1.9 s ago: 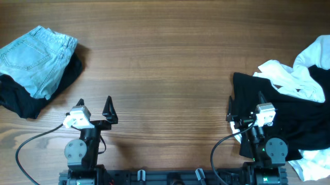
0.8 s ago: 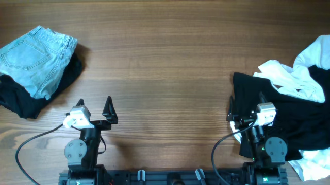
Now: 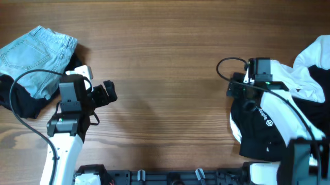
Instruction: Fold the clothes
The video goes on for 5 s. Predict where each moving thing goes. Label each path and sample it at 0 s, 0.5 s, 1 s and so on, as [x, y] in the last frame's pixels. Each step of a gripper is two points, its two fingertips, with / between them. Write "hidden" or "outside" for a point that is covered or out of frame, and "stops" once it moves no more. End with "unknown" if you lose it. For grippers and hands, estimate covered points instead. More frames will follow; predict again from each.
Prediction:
black polo shirt with white logo: [288, 115] [288, 106] [231, 82] [232, 89] [227, 86] [183, 69] [151, 57] [151, 60] [157, 66] stops
white shirt: [299, 108] [291, 107] [257, 90] [255, 90] [255, 90] [215, 85] [188, 83] [215, 83] [248, 87] [255, 89] [260, 94]
robot's left gripper: [88, 92]/[112, 85] [88, 92]/[112, 85] [88, 91]/[113, 84] [125, 81]/[146, 80] [150, 66]/[150, 66] [130, 83]/[148, 73] [143, 91]/[143, 91] [120, 83]/[120, 83] [116, 88]/[116, 88] stops
robot's right gripper: [230, 87]/[252, 92] [248, 65]/[248, 65] [158, 68]/[160, 66] [214, 63]/[239, 64] [225, 68]/[251, 72] [228, 72]/[253, 77] [220, 80]/[239, 82] [204, 91]/[206, 91] outside [231, 44]/[249, 46] [216, 47]/[217, 47]

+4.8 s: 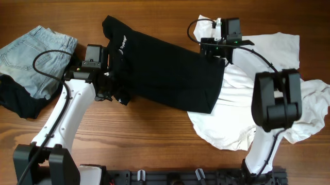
black polo shirt with white logo: [159, 67] [159, 66] [159, 66] [159, 67] [159, 68] [167, 62] [175, 55] [168, 57] [157, 60] [159, 64] [162, 66]
white shirt: [257, 90] [266, 100] [268, 107] [278, 105] [289, 103] stops
robot's left gripper: [116, 89]/[116, 89] [116, 89]/[116, 89] [115, 89]/[116, 88] [115, 88]/[116, 87] [114, 95]/[116, 94] [114, 101]/[119, 99] [118, 86]/[129, 81] [132, 86]/[132, 86] [106, 94]/[113, 87] [107, 96]/[114, 90] [107, 102]/[115, 95]
robot's right gripper: [202, 44]/[222, 44] [289, 69]/[293, 70] [234, 87]/[245, 93] [275, 99]/[276, 100] [224, 59]/[237, 63] [224, 46]/[224, 46] [247, 46]/[265, 52] [247, 55]/[265, 61] [206, 72]/[220, 73] [223, 89]/[229, 88] [221, 85]/[230, 85]

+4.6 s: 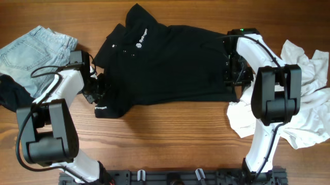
black polo shirt with white logo: [162, 66] [162, 66] [162, 66] [163, 65] [164, 64] [166, 65] [167, 68] [168, 70] stops
robot's left gripper: [107, 97]/[114, 91] [107, 102]/[115, 95] [107, 102]/[115, 95] [107, 104]/[115, 97] [106, 105]/[118, 97] [111, 107]/[112, 107] [98, 90]/[98, 90] [116, 77]/[116, 77] [108, 89]/[117, 83] [107, 104]/[114, 99] [108, 99]/[119, 93]
robot's right gripper: [232, 92]/[242, 91] [219, 79]/[228, 80] [216, 77]/[226, 79] [227, 86]/[227, 86] [243, 83]/[244, 83] [248, 82]/[249, 82] [258, 79]/[260, 79] [254, 65]/[256, 66] [242, 71]/[251, 74] [236, 85]/[240, 86] [238, 88]/[246, 91]

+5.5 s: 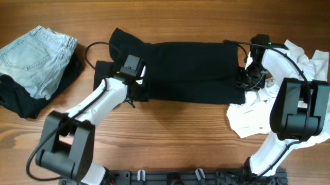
black polo shirt with white logo: [169, 71] [168, 72] [168, 72] [168, 73] [168, 73] [168, 74] [167, 78] [166, 84] [166, 86] stops
robot's left gripper: [135, 95]/[146, 96] [125, 60]/[139, 61] [107, 37]/[124, 34] [115, 29]/[128, 27] [122, 31]/[122, 31] [122, 39]/[123, 39] [123, 44]/[123, 44] [117, 75]/[117, 75] [107, 81]/[117, 77] [108, 83]/[121, 79] [108, 82]/[121, 78]
robot's right gripper: [238, 86]/[246, 89] [238, 87]/[246, 89] [238, 62]/[252, 66] [234, 60]/[249, 64] [235, 57]/[249, 61] [229, 35]/[245, 39] [230, 41]/[231, 41] [248, 67]/[249, 68] [244, 77]/[258, 79] [235, 79]/[253, 83] [236, 88]/[255, 93]

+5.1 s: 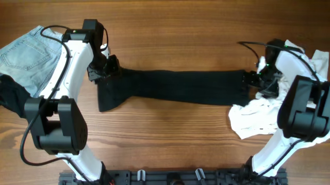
black polo shirt with white logo: [168, 87] [178, 87] [179, 87] [169, 86] [160, 86] [161, 86] [140, 83] [148, 84] [159, 86] [162, 87] [163, 86]
robot's left gripper: [108, 82]/[121, 78] [108, 82]/[121, 77] [108, 81]/[121, 77] [108, 81]/[121, 77] [107, 82]/[122, 77] [110, 90]/[127, 85] [90, 76]/[91, 76] [162, 82]/[169, 83] [119, 60]/[137, 55] [133, 85]/[150, 80] [130, 82]/[148, 76]
robot's right gripper: [243, 90]/[265, 97] [247, 76]/[269, 83] [247, 87]/[248, 87] [209, 80]/[210, 80] [176, 81]/[192, 78] [194, 67]/[213, 66] [211, 63]/[233, 65] [216, 64]/[238, 66] [196, 72]/[214, 70] [183, 81]/[183, 81] [192, 81]/[206, 80]

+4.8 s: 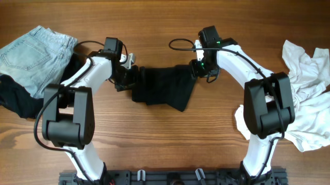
black polo shirt with white logo: [163, 86] [156, 78] [109, 61] [21, 60] [21, 69] [24, 72] stops
robot's left gripper: [133, 87]/[150, 82] [138, 80]/[149, 77] [65, 24]/[66, 23] outside outside [37, 84]/[45, 65] [76, 67]/[101, 60] [79, 100]/[107, 93] [77, 126]/[106, 119] stops
robot's right gripper: [190, 74]/[202, 73] [192, 76]/[207, 74] [199, 72]/[214, 69] [198, 72]/[215, 70] [198, 72]/[215, 70] [199, 74]/[216, 71] [223, 62]/[246, 68] [242, 71]/[271, 75] [245, 92]/[274, 98] [233, 96]/[261, 93] [232, 97]/[260, 95]

